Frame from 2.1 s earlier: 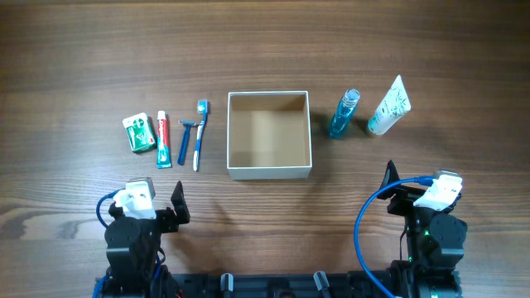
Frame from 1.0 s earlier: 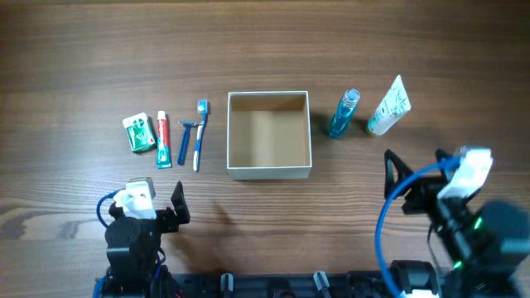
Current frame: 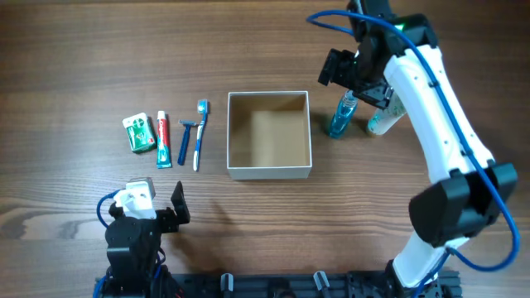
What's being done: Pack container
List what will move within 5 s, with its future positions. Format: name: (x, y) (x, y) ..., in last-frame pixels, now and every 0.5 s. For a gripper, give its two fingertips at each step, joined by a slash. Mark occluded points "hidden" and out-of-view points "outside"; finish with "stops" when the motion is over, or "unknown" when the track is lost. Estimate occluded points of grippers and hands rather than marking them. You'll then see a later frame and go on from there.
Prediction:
blue mouthwash bottle: (344, 113) (344, 113) (345, 108) (309, 107) (295, 114) (300, 109) stops
white lotion tube: (389, 108) (389, 108) (389, 108) hidden (389, 108) (389, 108) (389, 108) (389, 108) (389, 110) (374, 117) (322, 128)
robot's right gripper: (327, 83)/(367, 100) (335, 105)/(363, 117) (345, 99)/(356, 102) (299, 107)/(313, 107) (292, 106)/(305, 106) (298, 100)/(313, 98) (286, 98)/(321, 93) (378, 66)/(424, 69) (384, 100)/(399, 102) (397, 101)/(399, 102) (327, 122)/(329, 122)

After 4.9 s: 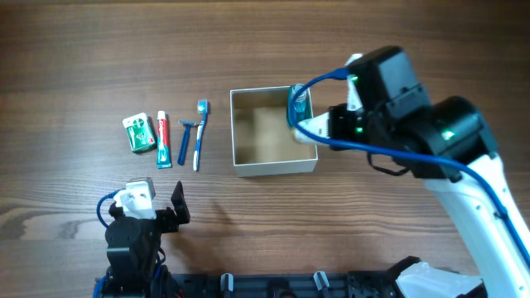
white lotion tube: (325, 127) (312, 132) (301, 132) stops
green soap packet: (139, 132) (139, 132) (139, 132) (139, 132) (139, 132) (139, 132) (139, 132) (139, 133) (139, 128) (159, 111) (261, 122)
robot's left gripper: (136, 189)/(179, 185) (136, 189)/(179, 185) (136, 189)/(179, 185) (136, 189)/(179, 185) (153, 167)/(194, 171) (132, 136)/(177, 126) (126, 136)/(162, 120) (122, 141)/(154, 126) (130, 142)/(148, 134) (153, 103)/(170, 99) (256, 122)/(272, 123)
robot's right gripper: (334, 122)/(337, 122) (307, 124)/(310, 124) (294, 123)/(326, 120) (403, 79)/(455, 97) (408, 76)/(455, 97) (403, 77)/(449, 98) stops

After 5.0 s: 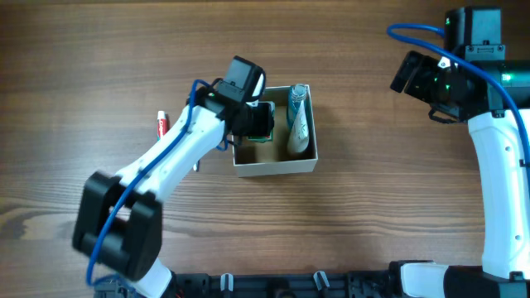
green soap packet: (261, 122) (267, 128) stops
red and teal toothpaste tube: (163, 141) hidden hidden hidden (166, 151) (244, 127) (258, 139) (247, 137) stops
blue razor: hidden hidden hidden hidden (185, 141) hidden hidden (185, 141) (185, 141) (192, 132) (221, 122)
robot's left gripper: (256, 122)/(272, 123) (253, 123)/(279, 122) (151, 113)/(189, 107) (150, 134)/(176, 130) (164, 144)/(166, 144) (247, 98)/(250, 98) (256, 118)/(279, 120) (166, 108)/(200, 107) (171, 139)/(193, 139) (182, 141)/(182, 141) (260, 100)/(260, 100)

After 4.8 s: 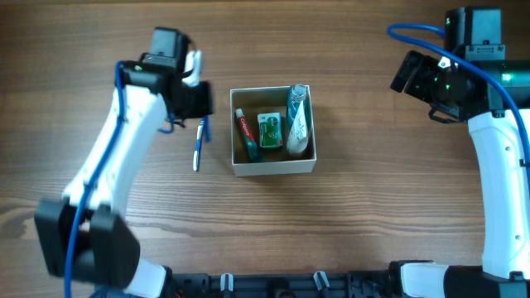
blue razor: (205, 118) (245, 128) (267, 136) (263, 140) (259, 143) stops
blue and white toothbrush: (200, 134) (200, 134) (199, 134) (197, 135) (194, 135) (219, 119) (256, 126) (263, 129) stops
robot's left gripper: (205, 108)/(205, 108) (267, 123)/(274, 123) (184, 98)/(219, 95) (181, 128)/(206, 128) (195, 132)/(196, 132) (213, 108)/(214, 108) (265, 122)/(265, 122) (201, 103)/(249, 103) (114, 147)/(173, 141) (103, 173)/(150, 158) (133, 188)/(175, 179)

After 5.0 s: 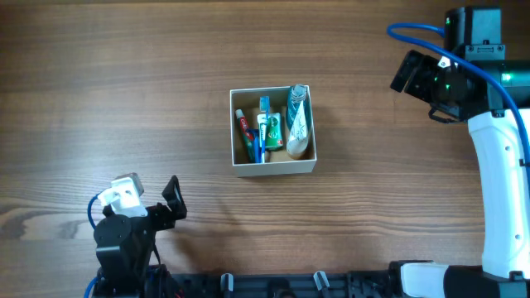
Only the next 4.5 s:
robot's right gripper: (403, 77)/(449, 98) (403, 77)/(449, 98) (403, 77)/(449, 98) (408, 59)/(463, 63) (378, 163)/(426, 154) (373, 179)/(418, 171) (369, 183)/(412, 175) stops

